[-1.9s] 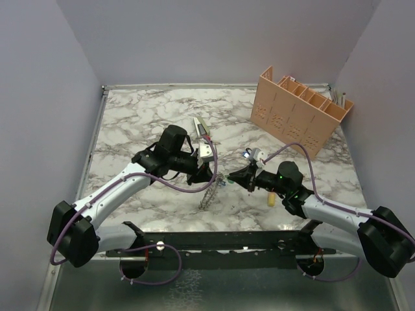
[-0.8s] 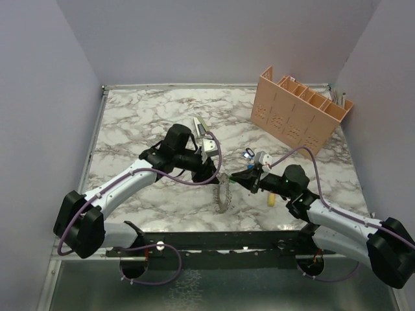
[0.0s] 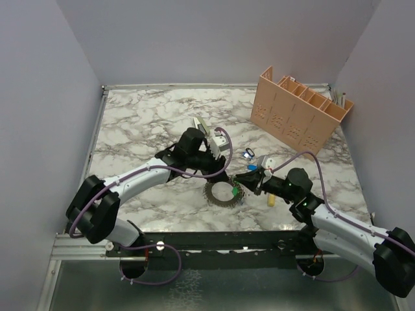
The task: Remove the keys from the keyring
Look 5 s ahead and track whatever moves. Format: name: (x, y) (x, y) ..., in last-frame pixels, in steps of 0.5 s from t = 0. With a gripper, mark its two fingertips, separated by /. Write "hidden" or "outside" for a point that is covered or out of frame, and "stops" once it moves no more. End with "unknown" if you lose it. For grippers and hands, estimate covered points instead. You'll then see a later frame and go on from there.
robot's left gripper: (224, 171)/(228, 177) (209, 154)/(217, 160) (215, 156)/(220, 162) (223, 175)/(228, 180) (230, 179)/(233, 182) (231, 178)/(234, 181) (232, 178)/(235, 181) (231, 175)/(235, 180) (230, 177)/(234, 183) (232, 178)/(234, 182) (234, 179)/(234, 179)

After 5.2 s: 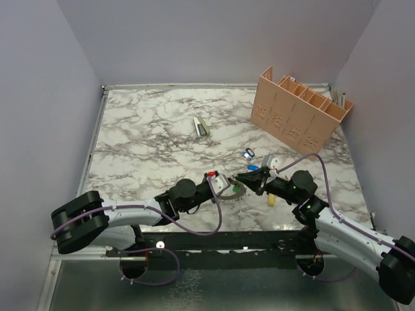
large metal keyring with keys: (228, 190) (224, 187) (222, 187) (222, 185) (225, 189) (227, 188) (227, 188) (225, 188) (223, 188) (217, 191) (218, 187)
key with green tag: (237, 179) (237, 181) (235, 183) (234, 184) (235, 184) (235, 184) (235, 184) (235, 184) (234, 185) (231, 187) (230, 187)
robot's left gripper: (232, 179)/(232, 179) (227, 180)/(227, 180) (223, 180)/(223, 180) (221, 177)/(226, 185) (223, 181)/(228, 189) (228, 183)/(230, 188) (231, 184)/(232, 187) (227, 181)/(227, 181) (223, 180)/(223, 180) (218, 180)/(218, 180) (215, 175)/(215, 175)
robot's right gripper: (237, 175)/(237, 174) (236, 177)/(236, 176) (232, 180)/(232, 180) (232, 182)/(232, 182) (233, 181)/(233, 181) (233, 181)/(233, 181) (233, 182)/(233, 182) (233, 181)/(234, 181) (231, 183)/(232, 182) (229, 183)/(229, 182) (227, 183)/(227, 183)

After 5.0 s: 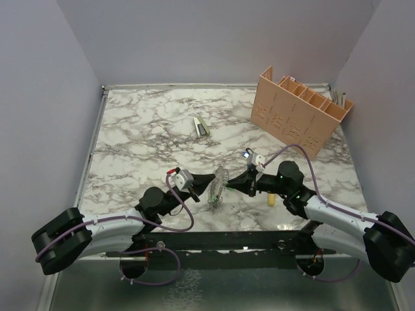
large metal keyring with keys: (218, 187) (217, 190) (225, 193) (228, 198) (230, 196) (225, 194) (224, 194) (226, 194) (230, 195) (226, 193) (222, 203)
key with green tag: (230, 187) (230, 182) (232, 182) (234, 188) (235, 188) (239, 194) (236, 195) (237, 193) (239, 191) (235, 189) (230, 195)
robot's left gripper: (215, 175)/(215, 175) (215, 176)/(218, 180) (219, 179)/(222, 187) (223, 183)/(225, 189) (227, 189)/(227, 189) (226, 188)/(226, 188) (226, 189)/(226, 189) (226, 189)/(226, 189) (225, 187)/(226, 189) (225, 185)/(226, 190) (221, 178)/(224, 183)
robot's right gripper: (227, 183)/(227, 183) (227, 179)/(227, 179) (229, 178)/(229, 178) (229, 184)/(229, 183) (230, 184)/(230, 183) (236, 190)/(236, 189) (232, 190)/(232, 190) (232, 190)/(232, 190) (234, 186)/(234, 186) (229, 183)/(230, 182) (224, 190)/(224, 189)

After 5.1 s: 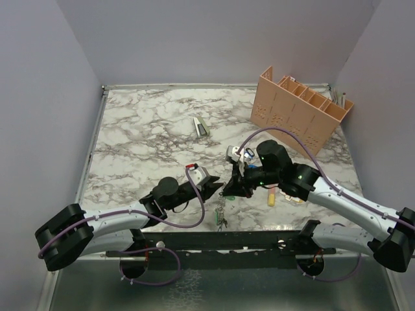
large metal keyring with keys: (222, 206) (226, 202) (230, 198) (232, 195) (230, 195) (229, 197) stops
key with green tag: (230, 197) (232, 193) (235, 189) (237, 187) hidden hidden hidden hidden hidden hidden hidden
robot's left gripper: (220, 178)/(223, 183) (221, 179)/(224, 183) (227, 188)/(229, 193) (227, 186)/(228, 192) (225, 184)/(227, 190) (224, 183)/(227, 189) (227, 185)/(229, 191) (233, 197)/(233, 203) (234, 198)/(234, 205) (229, 190)/(230, 195) (229, 192)/(230, 195)
robot's right gripper: (223, 192)/(223, 191) (227, 184)/(227, 183) (230, 182)/(231, 182) (231, 181)/(231, 181) (231, 186)/(231, 185) (231, 183)/(231, 182) (231, 186)/(231, 186) stops

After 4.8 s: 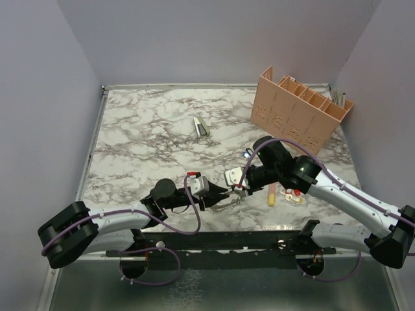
large metal keyring with keys: (227, 200) (229, 198) (230, 197) (229, 197) (228, 196) (227, 195) (227, 196) (227, 197) (227, 198) (225, 192) (224, 190)
robot's left gripper: (229, 190)/(229, 194) (230, 192)/(231, 195) (231, 191)/(232, 195) (232, 190)/(233, 193) (231, 190)/(231, 190) (231, 190)/(231, 190) (230, 191)/(230, 191) (229, 192)/(229, 192) (227, 192)/(227, 192) (225, 186)/(225, 186) (220, 178)/(224, 186)

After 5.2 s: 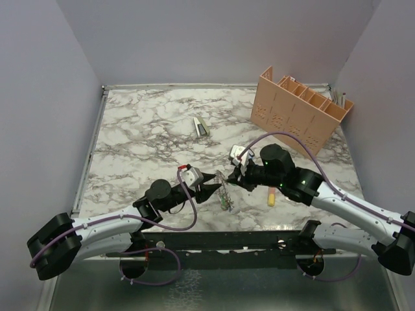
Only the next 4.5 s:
robot's left gripper: (216, 176)/(221, 183) (213, 170)/(220, 181) (212, 171)/(222, 184) (212, 168)/(221, 182) (216, 167)/(223, 180) (221, 169)/(227, 183) (227, 178)/(229, 184) (229, 182)/(229, 185) (227, 183)/(227, 183) (223, 182)/(223, 182)

